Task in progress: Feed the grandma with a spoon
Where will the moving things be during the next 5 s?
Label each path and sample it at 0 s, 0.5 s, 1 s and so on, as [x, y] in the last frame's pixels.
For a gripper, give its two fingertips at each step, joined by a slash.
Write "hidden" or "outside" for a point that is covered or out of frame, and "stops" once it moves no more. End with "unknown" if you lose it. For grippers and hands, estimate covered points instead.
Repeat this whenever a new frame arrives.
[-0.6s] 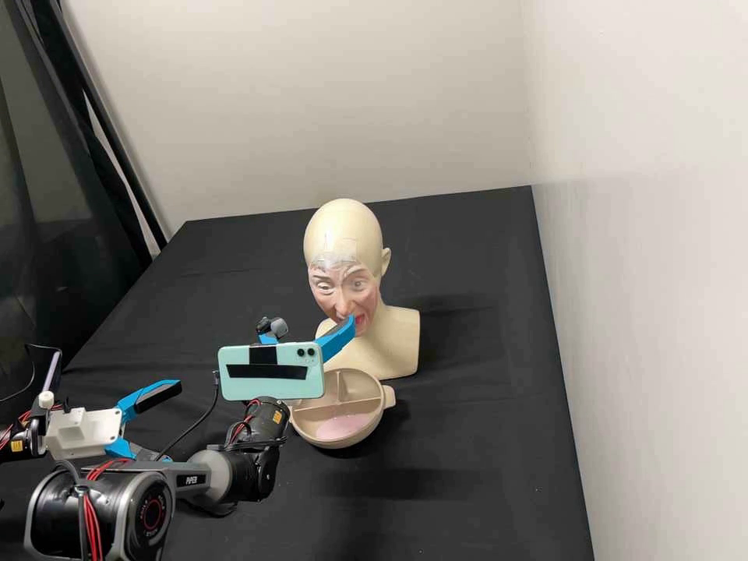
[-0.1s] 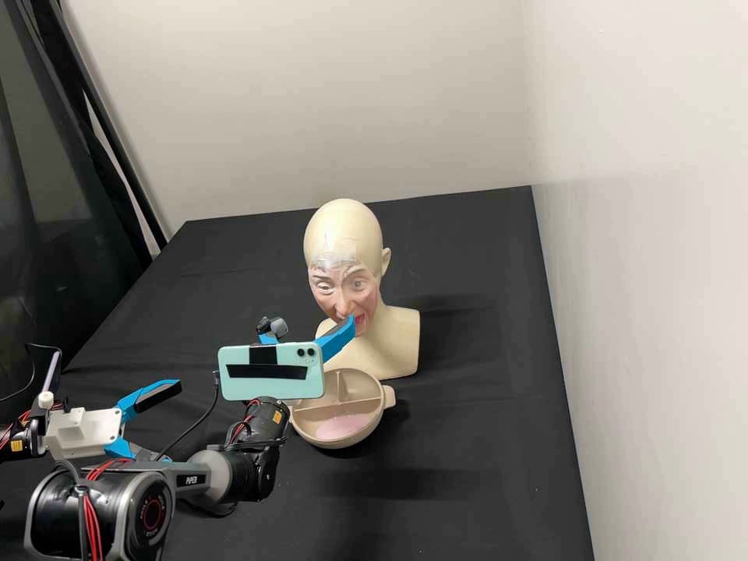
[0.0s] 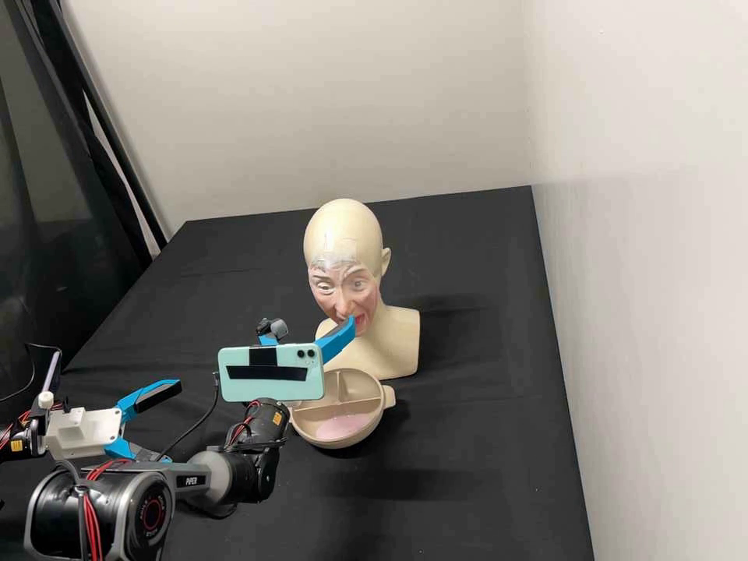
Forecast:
right gripper: [268, 323]/[352, 319] [272, 328]/[356, 326] [276, 333]/[360, 334] [281, 334]/[359, 337] [288, 333]/[352, 335] [297, 333]/[344, 335] [304, 333]/[337, 335] [311, 338]/[332, 340] [314, 356]/[332, 358] [317, 375]/[332, 375] [324, 393]/[337, 393]

